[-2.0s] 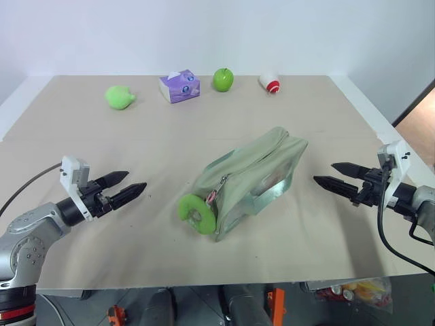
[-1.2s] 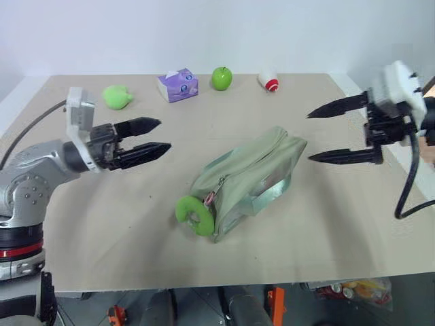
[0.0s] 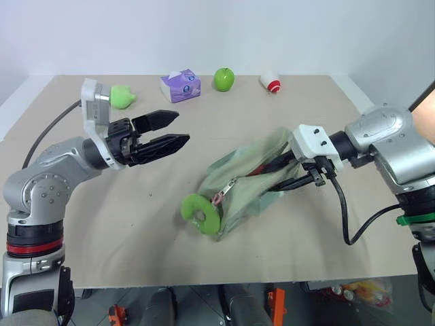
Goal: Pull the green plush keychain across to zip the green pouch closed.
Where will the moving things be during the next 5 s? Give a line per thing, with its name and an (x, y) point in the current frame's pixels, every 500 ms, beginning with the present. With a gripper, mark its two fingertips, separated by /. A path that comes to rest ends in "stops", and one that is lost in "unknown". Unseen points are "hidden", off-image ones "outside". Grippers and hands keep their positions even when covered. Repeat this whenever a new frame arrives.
green zippered pouch: (248, 181) (237, 164) (226, 144) (220, 162) (218, 165) (216, 165) stops
green plush keychain: (201, 213) (180, 162) (169, 122) (158, 148) (155, 154) (152, 159) (149, 160) stops
left gripper: (179, 113)/(190, 137) (156, 95)/(169, 114) (141, 100)/(154, 120) (148, 120)/(158, 146) (157, 130)/(163, 165) (152, 124)/(160, 156) (141, 130)/(151, 157) (135, 134)/(145, 157) (127, 145)/(140, 162) (135, 150)/(144, 162) (143, 155)/(148, 162)
right gripper: (255, 174)/(266, 191) (250, 148)/(250, 155) (233, 137)/(232, 142) (228, 157)/(226, 162) (228, 147)/(229, 157) (237, 114)/(244, 134) (287, 141)/(286, 158) (279, 143)/(277, 158) (276, 148)/(273, 153) (276, 150)/(273, 155) (277, 151)/(274, 157)

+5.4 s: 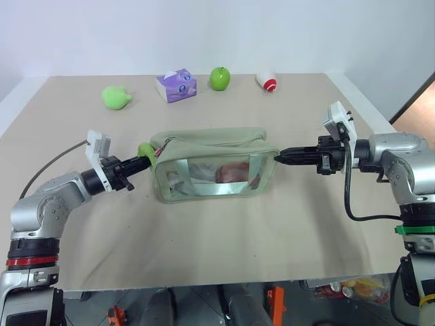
green plush keychain: (148, 156) (152, 117) (201, 112) (222, 135) (210, 132) (206, 131) (206, 131) (207, 132) (209, 132) (212, 133) (213, 133)
left gripper: (149, 158)/(151, 162) (150, 114)/(152, 119) (204, 102)/(205, 108) (228, 107)/(233, 131) (174, 111)/(182, 141) (147, 126)/(155, 155) (154, 152)/(162, 170) (162, 163)/(166, 169) (165, 163)/(167, 167) (167, 163)/(170, 167) (169, 162)/(171, 167)
right gripper: (277, 153)/(274, 158) (276, 151)/(273, 156) (276, 153)/(272, 159) (277, 156)/(273, 162) (274, 152)/(270, 157) (272, 151)/(267, 156) (271, 151)/(267, 156) (271, 150)/(267, 156) (297, 75)/(297, 88) (249, 104)/(244, 115) (237, 106)/(235, 118)

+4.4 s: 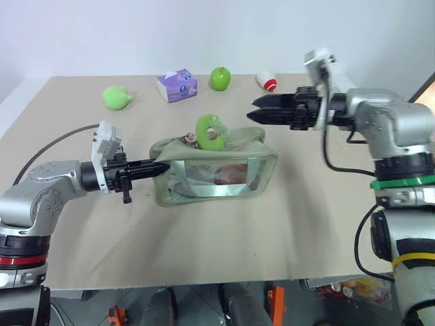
green zippered pouch: (213, 166) (214, 166) (215, 166) (216, 166) (217, 166) (219, 166) (220, 166) (221, 166) (223, 166) (227, 166) (230, 166)
green plush keychain: (211, 132) (213, 133) (213, 133) (213, 133) (215, 133) (216, 132) (217, 132) (217, 132) (225, 125) (236, 115) (261, 113)
left gripper: (167, 163)/(170, 167) (168, 163)/(171, 167) (170, 162)/(172, 166) (170, 162)/(173, 166) (172, 162)/(175, 166) (173, 161)/(176, 165) (174, 161)/(177, 165) (175, 160)/(178, 164) (177, 160)/(180, 164) (181, 160)/(184, 164) (183, 161)/(185, 165)
right gripper: (251, 103)/(246, 115) (239, 105)/(237, 118) (229, 112)/(229, 124) (234, 115)/(233, 127) (243, 108)/(242, 121) (234, 107)/(234, 119) (230, 114)/(228, 127) (226, 121)/(223, 134) (233, 114)/(230, 126) (249, 100)/(246, 109) (278, 98)/(276, 106)

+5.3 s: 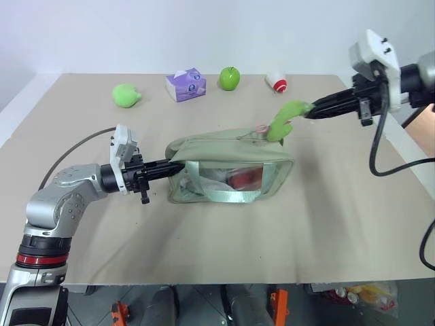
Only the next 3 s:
green zippered pouch: (230, 166) (228, 166) (228, 166) (228, 167) (226, 168) (223, 167) (220, 167)
green plush keychain: (287, 120) (328, 130) (287, 177) (286, 183) (280, 188) (275, 181) (272, 177)
left gripper: (182, 162)/(185, 166) (181, 162)/(184, 166) (181, 164)/(184, 168) (181, 164)/(184, 168) (179, 162)/(184, 169) (169, 159)/(178, 173) (157, 160)/(168, 179)
right gripper: (307, 109)/(304, 116) (345, 119)/(343, 126) (296, 170)/(294, 174) (295, 179)/(293, 183) (293, 181)/(289, 190) (308, 163)/(301, 181) (330, 157)/(322, 175)

